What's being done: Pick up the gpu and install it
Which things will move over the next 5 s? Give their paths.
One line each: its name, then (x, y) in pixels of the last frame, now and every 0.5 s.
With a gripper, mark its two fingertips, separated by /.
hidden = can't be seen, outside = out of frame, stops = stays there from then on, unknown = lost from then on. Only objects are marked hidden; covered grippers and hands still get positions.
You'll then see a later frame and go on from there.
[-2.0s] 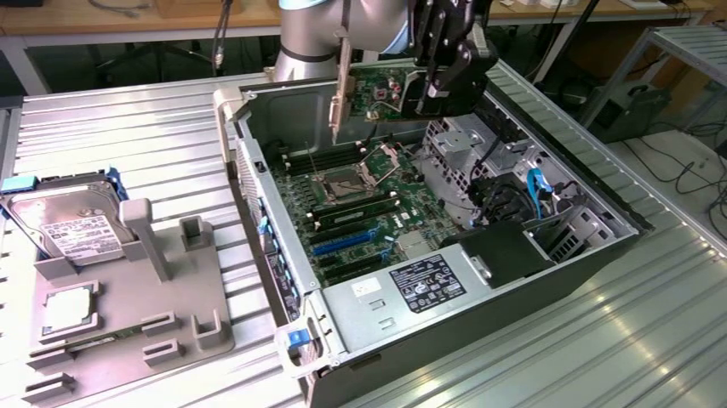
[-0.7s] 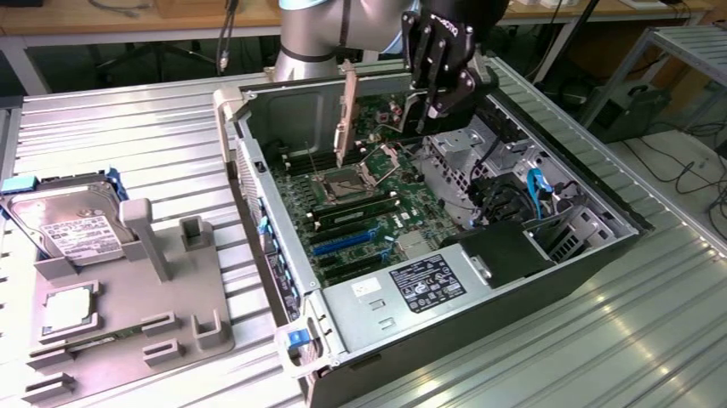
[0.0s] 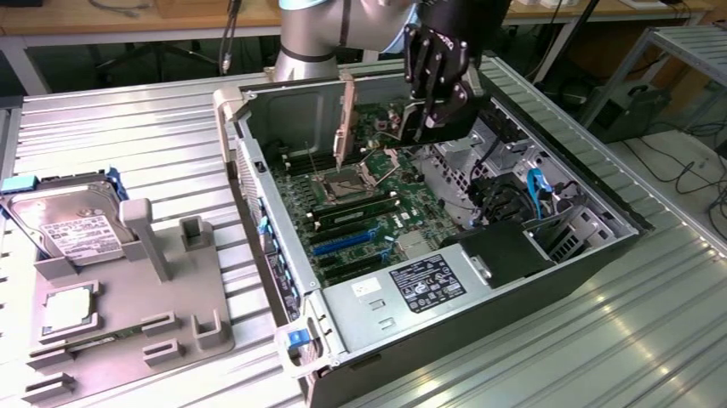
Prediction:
green graphics card with black cooler: (403, 124) (401, 129) (399, 134) (399, 135) (399, 135) (396, 137) (391, 143) (385, 151) (374, 163) (368, 172) (363, 177)
gripper: (417, 128)/(423, 138) (413, 131)/(420, 141) (411, 134)/(418, 145) (411, 134)/(418, 145) (411, 134)/(418, 145) (407, 135)/(414, 146) (403, 143)/(410, 153) (400, 151)/(406, 161) (385, 162)/(391, 172) (377, 172)/(383, 182) (372, 177)/(378, 187)

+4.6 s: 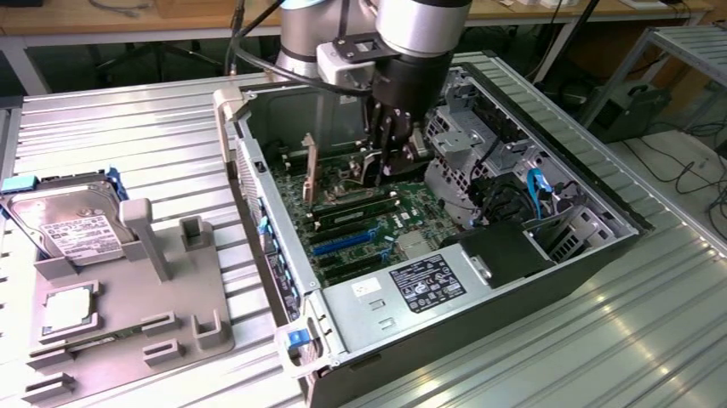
green graphics card with black cooler: (367, 173) (363, 178) (360, 184) (360, 190) (357, 197) (353, 203) (349, 210) (349, 214) (349, 218) (349, 222) (347, 225)
gripper: (374, 173)/(380, 183) (371, 178)/(377, 189) (369, 182)/(375, 192) (368, 188)/(374, 198) (367, 195)/(372, 205) (364, 201)/(370, 211) (360, 207)/(365, 217) (360, 209)/(366, 219) (362, 215)/(367, 225) (356, 221)/(362, 231) (354, 225)/(360, 235)

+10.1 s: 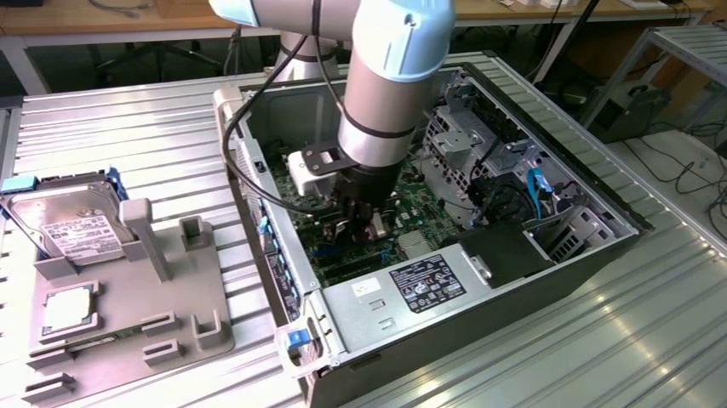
gripper: (346, 234)/(351, 244) (346, 235)/(351, 245) (346, 233)/(351, 244) (346, 226)/(354, 241) (349, 212)/(357, 227) (351, 204)/(359, 218) (355, 210)/(355, 211) (355, 210)/(355, 211) (349, 212)/(350, 212) (330, 216)/(330, 216) (324, 210)/(324, 210)

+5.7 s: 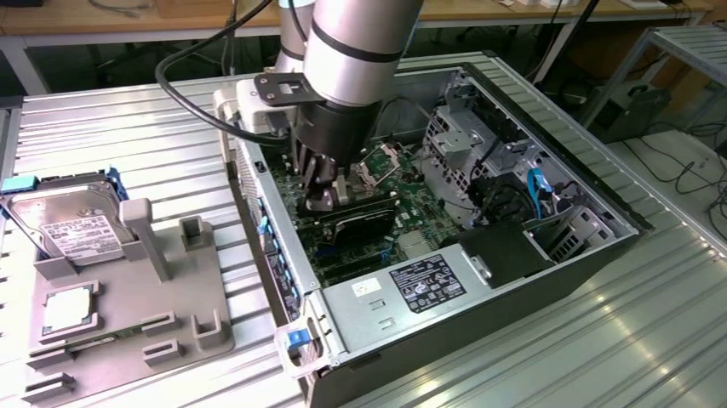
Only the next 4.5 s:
gripper: (307, 213)/(307, 214) (303, 213)/(303, 214) (296, 215)/(296, 216) (295, 217)/(296, 217) (301, 218)/(301, 218) (311, 216)/(311, 216) (315, 220)/(315, 221) (312, 224)/(312, 225) (312, 225)/(312, 225) (325, 213)/(325, 214)

